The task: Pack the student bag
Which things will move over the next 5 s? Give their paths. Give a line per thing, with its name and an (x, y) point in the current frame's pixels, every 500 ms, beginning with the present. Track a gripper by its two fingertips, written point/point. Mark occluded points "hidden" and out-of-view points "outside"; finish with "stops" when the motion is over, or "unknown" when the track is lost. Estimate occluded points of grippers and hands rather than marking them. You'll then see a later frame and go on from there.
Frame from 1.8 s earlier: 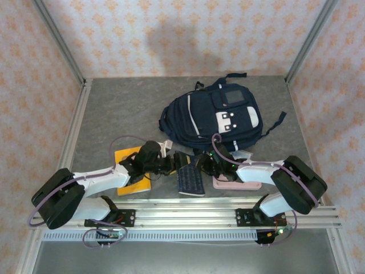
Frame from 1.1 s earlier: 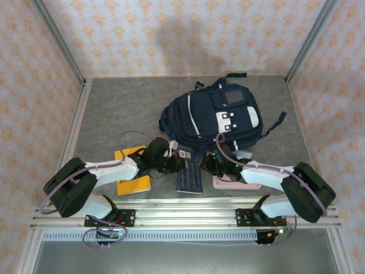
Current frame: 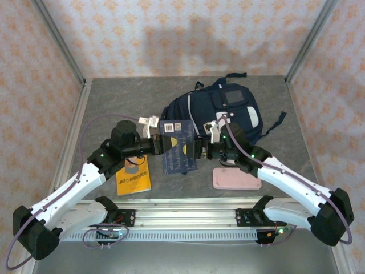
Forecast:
dark blue book: (179, 147) (177, 140) (172, 137) (159, 134) (149, 126) (148, 117) (159, 116) (180, 118) (189, 122) (192, 128) (192, 130)
robot's left gripper: (175, 142)/(176, 141) (172, 137)/(173, 136) (172, 135)/(173, 135) (152, 130)/(153, 129) (145, 127)/(146, 126) (142, 113)/(142, 112) (147, 116)/(148, 114) (161, 121)/(164, 111) (163, 119)/(167, 114) (168, 126)/(173, 121) (174, 126)/(175, 125)
robot's right gripper: (185, 149)/(197, 148) (184, 142)/(184, 142) (183, 140)/(185, 140) (188, 114)/(202, 116) (177, 112)/(190, 122) (161, 116)/(167, 129) (163, 118)/(164, 119) (192, 110)/(193, 111) (199, 127)/(200, 127) (203, 129)/(204, 129) (204, 130)/(204, 130)

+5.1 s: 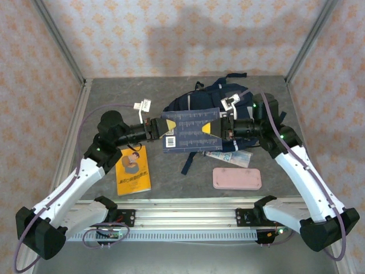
dark blue book: (192, 130) (190, 130) (148, 130) (137, 133) (137, 135) (142, 133) (148, 130) hidden hidden hidden hidden
navy backpack: (213, 118) (213, 118) (213, 118) (213, 118) (213, 118) (215, 117) (216, 115) (215, 113) (215, 110) (219, 100) (223, 90)
robot's left gripper: (175, 125)/(175, 124) (175, 125)/(175, 125) (139, 126)/(140, 125) (129, 129)/(130, 128) (130, 131)/(131, 130) (131, 130)/(132, 130) (152, 125)/(154, 124) (176, 113)/(177, 113) (207, 103)/(208, 103) (219, 112)/(227, 107) (195, 88)/(206, 84)
robot's right gripper: (203, 130)/(204, 130) (202, 127)/(203, 128) (198, 113)/(212, 114) (183, 117)/(197, 114) (183, 120)/(195, 117) (189, 114)/(189, 114) (213, 105)/(213, 105) (215, 96)/(215, 96) (213, 92)/(214, 92) (221, 82)/(221, 82) (251, 61)/(251, 61)

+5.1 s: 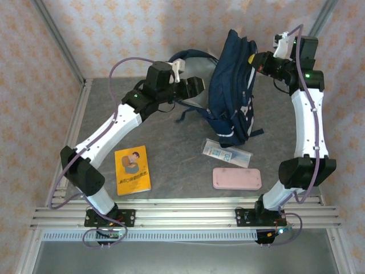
navy backpack: (224, 88) (202, 97) (181, 111) (175, 113) stops
robot's left gripper: (192, 88)/(203, 84) (150, 86)/(162, 81) (131, 88)/(145, 82) (141, 94)/(153, 89) (142, 108)/(154, 104) (172, 129)/(183, 128) (192, 157)/(201, 158) (201, 151)/(209, 152) (198, 149)/(208, 150) (200, 147)/(201, 148) (205, 144)/(205, 144)
robot's right gripper: (252, 59)/(252, 59) (207, 63)/(207, 63) (162, 95)/(162, 95) (152, 98)/(152, 98) (155, 108)/(167, 107) (216, 105)/(227, 108) (238, 142)/(247, 146) (240, 144)/(249, 149) (239, 144)/(248, 149) (237, 146)/(245, 150) (235, 145)/(247, 150)

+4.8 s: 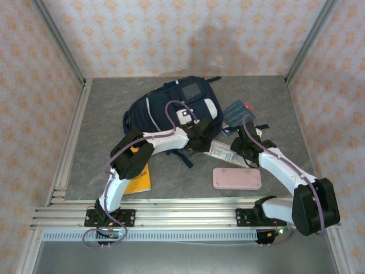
clear plastic stationery pouch: (228, 154) (225, 142) (204, 136) (205, 134) (205, 132) (204, 131) (205, 127) (208, 122) (209, 115) (198, 114) (142, 108)
robot's left gripper: (204, 146)/(204, 146) (208, 132)/(208, 132) (184, 128)/(184, 128) (187, 126)/(187, 126) (188, 120)/(188, 120) (185, 124)/(185, 124) (182, 128)/(182, 128) (177, 127)/(184, 116) (186, 120)/(189, 113) (189, 118)/(189, 118) (136, 113)/(136, 113)
robot's right gripper: (237, 146)/(246, 150) (234, 140)/(248, 147) (224, 134)/(235, 143) (219, 134)/(223, 150) (218, 133)/(219, 152) (217, 134)/(217, 145) (221, 130)/(221, 130) (226, 116)/(226, 116) (225, 112)/(225, 112) (222, 113)/(222, 114) (199, 102)/(206, 106)

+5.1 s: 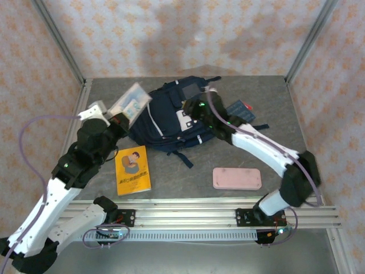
navy backpack: (175, 114) (175, 114) (175, 114) (176, 111) (184, 106) (185, 101) (176, 105) (175, 109) (174, 113) (177, 113) (179, 113)
clear plastic stationery pouch: (129, 107) (94, 104) (94, 106) (103, 104) (112, 105) (157, 118) (161, 110) (163, 106) hidden hidden hidden
dark blue book: (235, 118) (235, 118) (235, 118) (237, 117) (240, 116) (240, 116) (241, 116) (242, 116) (244, 116) (246, 116) (247, 116)
robot's left gripper: (125, 114)/(125, 114) (93, 118)/(94, 118) (95, 119)/(95, 119) (102, 117)/(103, 117) (110, 114)/(110, 114) (146, 120)/(146, 120) (153, 111)/(153, 111) (164, 109)/(164, 109) (176, 112)/(183, 107) (151, 109)/(161, 99) (122, 117)/(133, 105)
robot's right gripper: (187, 104)/(195, 107) (142, 123)/(156, 118) (149, 125)/(151, 124) (156, 112)/(156, 112) (177, 92)/(177, 92) (182, 82)/(182, 82) (181, 83)/(181, 83) (181, 87)/(181, 87) (172, 91)/(172, 91) (174, 94)/(175, 94) (162, 101)/(166, 102)

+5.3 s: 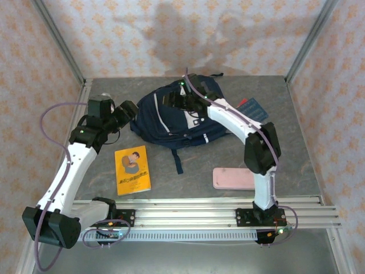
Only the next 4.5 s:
dark blue book: (248, 116) (248, 116) (248, 116) (248, 117) (250, 122) (251, 118) (255, 109) (250, 96) (221, 96) (203, 103)
robot's left gripper: (123, 118)/(134, 108) (150, 128)/(164, 122) (153, 129)/(167, 124) (153, 129)/(167, 125) (154, 129)/(168, 125) (153, 129)/(167, 124) (153, 128)/(167, 124) (154, 133)/(168, 130) (159, 127)/(172, 122) (174, 116)/(181, 108)
robot's right gripper: (166, 101)/(178, 103) (234, 83)/(253, 95) (239, 92)/(252, 103) (236, 110)/(246, 118) (240, 116)/(243, 119) (243, 118)/(243, 118) (254, 103)/(254, 103) (258, 92)/(258, 92) (221, 100)/(221, 100) (212, 107)/(212, 107)

